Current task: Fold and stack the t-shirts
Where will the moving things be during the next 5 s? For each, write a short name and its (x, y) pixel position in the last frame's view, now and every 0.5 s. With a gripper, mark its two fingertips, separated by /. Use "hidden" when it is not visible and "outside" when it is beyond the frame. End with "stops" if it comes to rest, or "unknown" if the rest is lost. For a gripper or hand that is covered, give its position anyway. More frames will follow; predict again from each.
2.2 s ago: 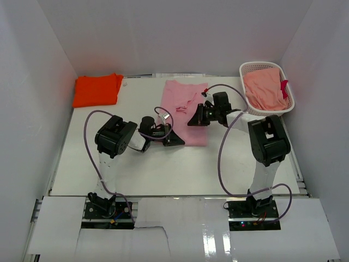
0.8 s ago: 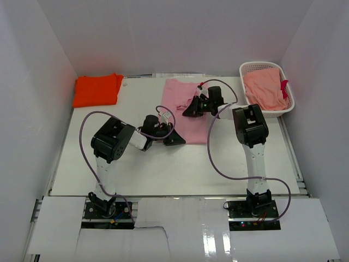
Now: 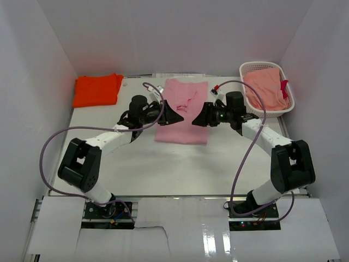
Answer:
pink t-shirt: (184, 112) (184, 112) (184, 112) (184, 112) (184, 112) (184, 112) (184, 112) (184, 112) (183, 116) (183, 129) (185, 138)
robot's left gripper: (181, 119)/(183, 119) (153, 142)/(161, 139) (155, 143)/(162, 140) (154, 141)/(162, 138) (153, 140)/(160, 137) (155, 137)/(160, 135) (155, 138)/(159, 136) (156, 139)/(158, 138) (158, 140)/(158, 140) (159, 158)/(159, 158) (159, 166)/(159, 166)
robot's right gripper: (192, 122)/(198, 122) (203, 142)/(213, 144) (201, 142)/(208, 145) (203, 141)/(205, 142) (204, 142)/(204, 142) (204, 142)/(204, 142) (204, 142)/(204, 142) (204, 142)/(204, 142) (205, 142)/(205, 142) (209, 156)/(209, 156) (213, 167)/(213, 167)

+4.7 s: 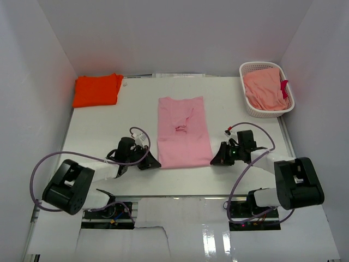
pink t-shirt: (183, 134) (185, 137) (185, 134) (185, 131) (184, 127) (184, 126) (183, 126) (183, 121) (184, 117) (185, 114) (185, 113)
robot's left gripper: (161, 165)/(161, 165) (158, 166)/(158, 166) (158, 154)/(158, 154) (160, 142)/(160, 142) (157, 127)/(157, 127) (160, 118)/(160, 118) (158, 117)/(158, 117) (162, 108)/(162, 108) stops
robot's right gripper: (211, 162)/(211, 162) (213, 167)/(213, 167) (215, 156)/(215, 156) (213, 142)/(213, 142) (211, 132)/(211, 132) (208, 124)/(208, 124) (206, 118)/(206, 118) (205, 113)/(205, 113) (204, 109)/(204, 109) (206, 106)/(206, 106) (205, 104)/(207, 105)

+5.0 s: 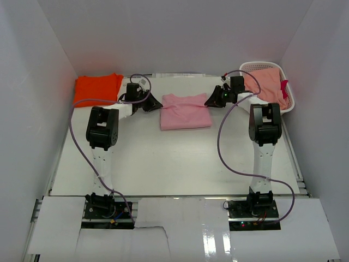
pink t-shirt: (185, 112) (185, 112) (185, 112) (185, 113) (185, 116) (183, 135) (187, 157) stops
robot's left gripper: (161, 106)/(162, 106) (154, 95)/(159, 93) (165, 98)/(168, 97) (182, 111)/(182, 111) (180, 116)/(180, 116) (177, 139)/(177, 139) (174, 161)/(174, 161) (173, 162)/(173, 162) (174, 166)/(174, 166) (173, 165)/(173, 165) (161, 129)/(165, 128)
robot's right gripper: (205, 104)/(207, 105) (205, 97)/(210, 98) (202, 100)/(208, 101) (194, 108)/(194, 108) (195, 116)/(195, 116) (195, 140)/(195, 140) (201, 161)/(201, 161) (201, 161)/(202, 161) (199, 158)/(199, 158) (198, 155)/(198, 155) (198, 134)/(209, 132)

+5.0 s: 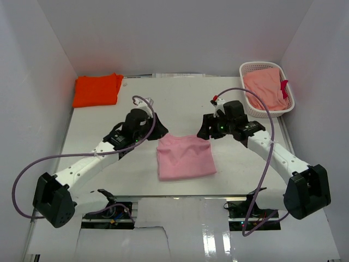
robot's left gripper: (164, 131)/(167, 130) (150, 144)/(160, 142) (154, 148)/(163, 146) (157, 148)/(164, 146) (157, 148)/(163, 146) (158, 148)/(162, 147) (160, 148)/(160, 148) (160, 148)/(160, 148) (161, 139)/(161, 139) (160, 140)/(160, 140) (159, 143)/(159, 143)
robot's right gripper: (197, 135)/(207, 133) (205, 139)/(216, 139) (205, 146)/(214, 146) (205, 147)/(211, 147) (204, 143)/(210, 143) (206, 143)/(208, 143) (207, 143)/(207, 143) (207, 142)/(207, 142) (207, 135)/(207, 135) (207, 133)/(207, 133) (212, 138)/(212, 138)

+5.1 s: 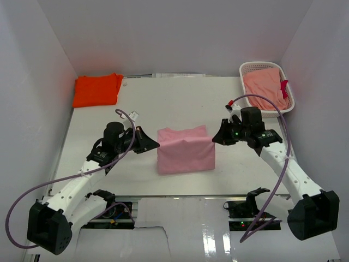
pink t-shirt: (186, 151) (186, 151) (186, 150) (187, 149) (187, 149) (187, 148) (186, 148) (186, 148) (185, 148) (185, 146) (184, 144)
robot's left gripper: (159, 144)/(159, 144) (158, 151)/(158, 151) (159, 154)/(159, 154) (159, 151)/(159, 151) (161, 149)/(161, 149) (161, 142)/(161, 142) (160, 139)/(160, 139) (158, 136)/(158, 136) (158, 135)/(158, 135) (157, 133)/(157, 133) (156, 127)/(156, 127)
robot's right gripper: (213, 139)/(213, 139) (216, 146)/(216, 146) (218, 150)/(218, 150) (218, 146)/(218, 146) (217, 143)/(217, 143) (216, 139)/(216, 139) (214, 134)/(214, 134) (211, 130)/(211, 130) (209, 127)/(209, 127) (206, 125)/(206, 125) (207, 122)/(207, 122)

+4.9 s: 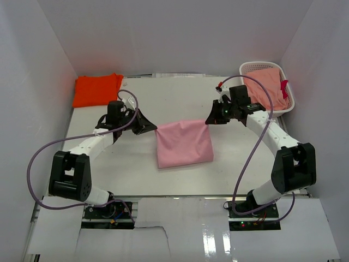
pink t-shirt: (184, 144) (183, 144) (184, 147) stops
robot's left gripper: (157, 127)/(157, 127) (156, 132)/(156, 132) (162, 161)/(162, 161) (162, 165)/(162, 165) (161, 167)/(161, 167) (162, 168)/(162, 168) (163, 168)/(163, 168) (164, 164)/(164, 164) (167, 160)/(167, 160) (160, 150)/(160, 150) (158, 146)/(158, 146)
robot's right gripper: (206, 122)/(206, 122) (212, 133)/(212, 133) (216, 152)/(216, 152) (217, 162)/(217, 162) (217, 163)/(217, 163) (217, 161)/(217, 161) (217, 161)/(217, 161) (216, 156)/(216, 156) (214, 149)/(214, 149) (212, 142)/(213, 142) (211, 134)/(211, 134)

